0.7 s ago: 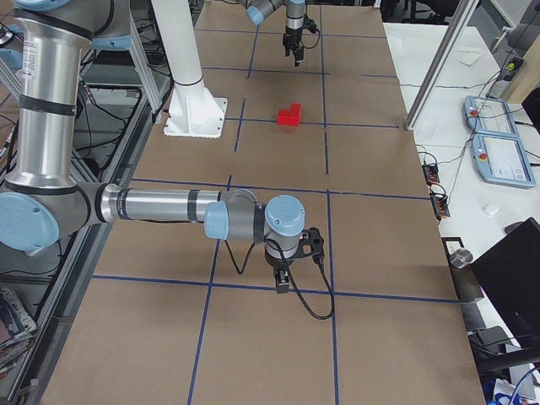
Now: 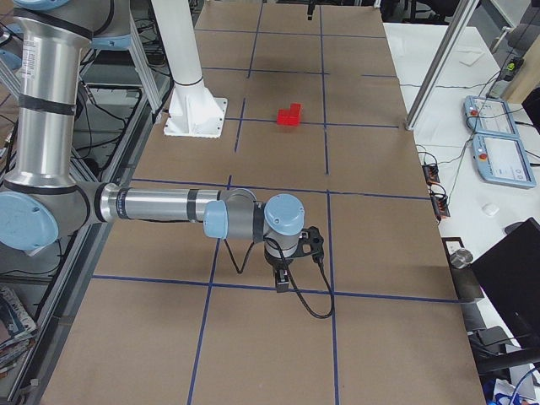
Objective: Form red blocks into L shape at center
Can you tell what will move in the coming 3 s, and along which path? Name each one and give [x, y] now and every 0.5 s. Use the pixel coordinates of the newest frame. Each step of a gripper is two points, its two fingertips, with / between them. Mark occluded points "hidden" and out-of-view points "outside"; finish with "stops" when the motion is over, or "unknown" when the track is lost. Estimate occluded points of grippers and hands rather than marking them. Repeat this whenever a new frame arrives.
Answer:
robot's left gripper: [312, 15]/[309, 25] outside/[300, 4] outside/[290, 3] stops

